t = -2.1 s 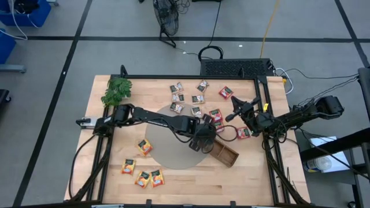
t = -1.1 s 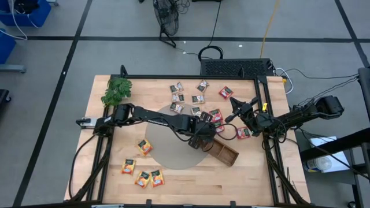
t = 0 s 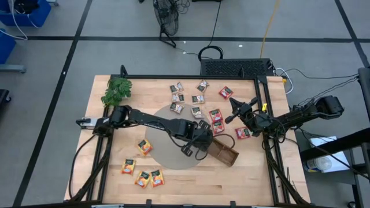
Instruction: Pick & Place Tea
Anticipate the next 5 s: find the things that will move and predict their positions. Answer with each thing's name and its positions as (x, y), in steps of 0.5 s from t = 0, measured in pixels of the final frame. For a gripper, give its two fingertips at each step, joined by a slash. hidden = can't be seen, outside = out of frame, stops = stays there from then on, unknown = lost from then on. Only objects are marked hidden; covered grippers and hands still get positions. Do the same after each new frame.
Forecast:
robot's left gripper: (202, 139)/(202, 139) (203, 140)/(203, 140) (202, 142)/(202, 142) (202, 142)/(202, 142) (202, 141)/(202, 141) (203, 136)/(203, 136) (205, 131)/(205, 131) (206, 133)/(205, 135) (205, 138)/(205, 139) (209, 138)/(209, 139) (204, 126)/(204, 128)

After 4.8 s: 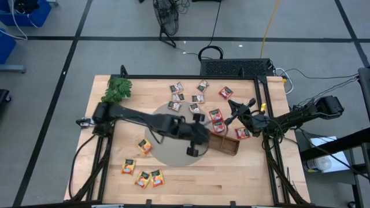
red tea packet: (226, 92) (226, 92) hidden hidden hidden (201, 88) (198, 100) (195, 109) (195, 109) (195, 109) (197, 131)
robot's left gripper: (208, 133)/(208, 135) (194, 114)/(194, 115) (187, 112)/(187, 113) (186, 109)/(186, 115) (186, 109)/(186, 116) (186, 108)/(186, 114) (185, 106)/(186, 111) (185, 103)/(187, 107) (193, 107)/(195, 111) (193, 108)/(194, 109) (192, 133)/(192, 133)
robot's right gripper: (228, 100)/(228, 100) (223, 100)/(223, 100) (219, 94)/(221, 93) (221, 97)/(226, 91) (225, 97)/(226, 95) (223, 90)/(223, 90) (196, 110)/(196, 110) (195, 111)/(195, 111) (194, 112)/(194, 112) (194, 112)/(194, 112) (200, 113)/(201, 111)

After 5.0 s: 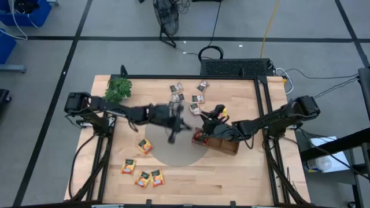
red tea packet: (201, 137) (201, 137) (201, 137) (201, 137) (201, 136) (205, 132) (205, 131) (205, 131) hidden hidden hidden
red tea packet: (197, 131) (191, 153) (198, 143) (199, 137) (202, 135) (205, 132) stops
robot's left gripper: (192, 133)/(192, 133) (191, 152)/(191, 152) (198, 143)/(198, 143) (199, 136)/(199, 136) (201, 139)/(201, 139) (204, 135)/(204, 135) (205, 129)/(205, 133) (204, 120)/(205, 126) (202, 120)/(202, 126) (197, 108)/(199, 115) (197, 110)/(199, 117)
robot's right gripper: (200, 113)/(201, 111) (209, 111)/(211, 109) (210, 111)/(211, 110) (210, 111)/(211, 110) (210, 111)/(210, 110) (210, 111)/(210, 110) (210, 111)/(210, 110) (210, 111)/(211, 110) (206, 143)/(206, 143) (213, 167)/(213, 167) (226, 158)/(226, 158)

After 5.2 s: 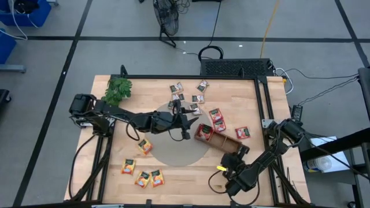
red tea packet: (220, 125) (220, 125) (220, 125) (220, 125) (221, 125) (221, 125) (219, 120) (215, 113) (212, 106) stops
red tea packet: (216, 114) (216, 114) (215, 114) (214, 112) (212, 111) stops
robot's left gripper: (197, 110)/(199, 117) (197, 111)/(199, 118) (196, 108)/(197, 115) (195, 104)/(196, 110) (194, 101)/(196, 107) stops
robot's right gripper: (230, 153)/(230, 153) (230, 137)/(230, 137) (231, 111)/(231, 111) (218, 113)/(221, 107) (216, 121)/(221, 113) (217, 115)/(219, 111) (221, 113)/(222, 111) (220, 124)/(223, 116) (231, 114)/(235, 107) (229, 120)/(233, 114) (233, 124)/(237, 119)

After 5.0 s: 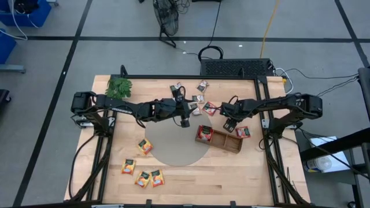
red tea packet: (211, 108) (214, 108) (217, 107) (220, 107) (219, 105) (218, 103) (217, 102) (214, 104) (211, 107) (210, 107) (206, 106)
robot's left gripper: (195, 100)/(197, 107) (195, 101)/(197, 107) (195, 101)/(197, 107) (195, 100)/(197, 106) (196, 100)/(198, 106) (196, 99)/(198, 104) (199, 100)/(201, 103) (201, 106)/(203, 108) (208, 106)/(210, 109) (207, 106)/(209, 109) (206, 107)/(206, 107)
robot's right gripper: (233, 124)/(237, 119) (231, 119)/(231, 119) (236, 118)/(238, 115) (236, 122)/(242, 115) (239, 120)/(242, 118) (226, 113)/(226, 113) (214, 105)/(214, 105) (206, 111)/(206, 111) stops

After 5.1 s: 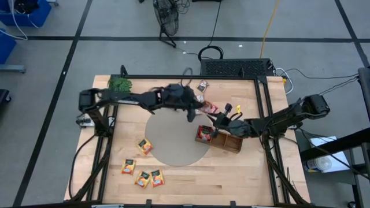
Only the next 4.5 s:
red tea packet: (205, 106) (202, 124) (204, 133) stops
robot's left gripper: (204, 103)/(204, 103) (197, 129)/(197, 129) (203, 133)/(203, 133) (205, 133)/(205, 133) (206, 134)/(206, 134) (207, 130)/(206, 132) (207, 129)/(206, 135) (213, 127)/(211, 135) (211, 119)/(208, 127) (189, 92)/(190, 99)
robot's right gripper: (206, 115)/(206, 114) (209, 118)/(211, 114) (213, 115)/(216, 111) (213, 115)/(216, 111) (213, 115)/(216, 111) (213, 116)/(216, 111) (213, 116)/(216, 111) (214, 117)/(217, 112) (217, 115)/(220, 111) (217, 113)/(219, 109)

